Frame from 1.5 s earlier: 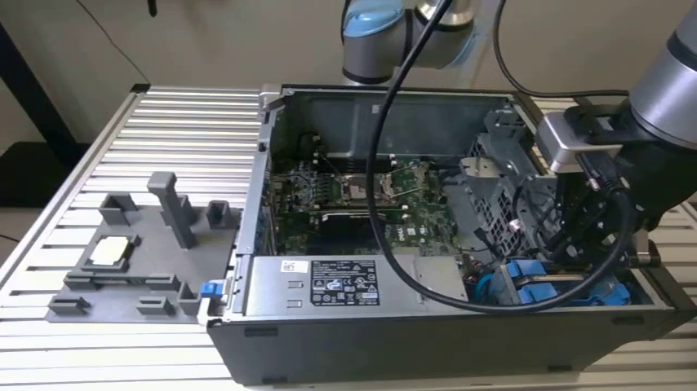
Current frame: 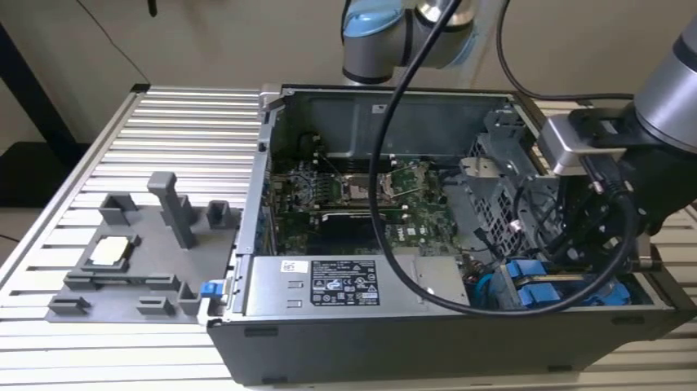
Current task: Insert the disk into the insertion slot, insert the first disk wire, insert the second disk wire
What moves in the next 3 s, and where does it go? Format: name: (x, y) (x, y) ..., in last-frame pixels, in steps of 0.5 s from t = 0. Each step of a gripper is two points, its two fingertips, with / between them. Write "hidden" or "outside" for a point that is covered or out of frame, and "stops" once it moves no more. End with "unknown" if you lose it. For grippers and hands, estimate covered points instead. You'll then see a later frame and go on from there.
gripper: (558, 252)/(560, 257) (557, 254)/(559, 258) (556, 255)/(558, 260) (555, 256)/(558, 262) (557, 250)/(562, 261) (565, 241)/(570, 252) (571, 234)/(577, 245)

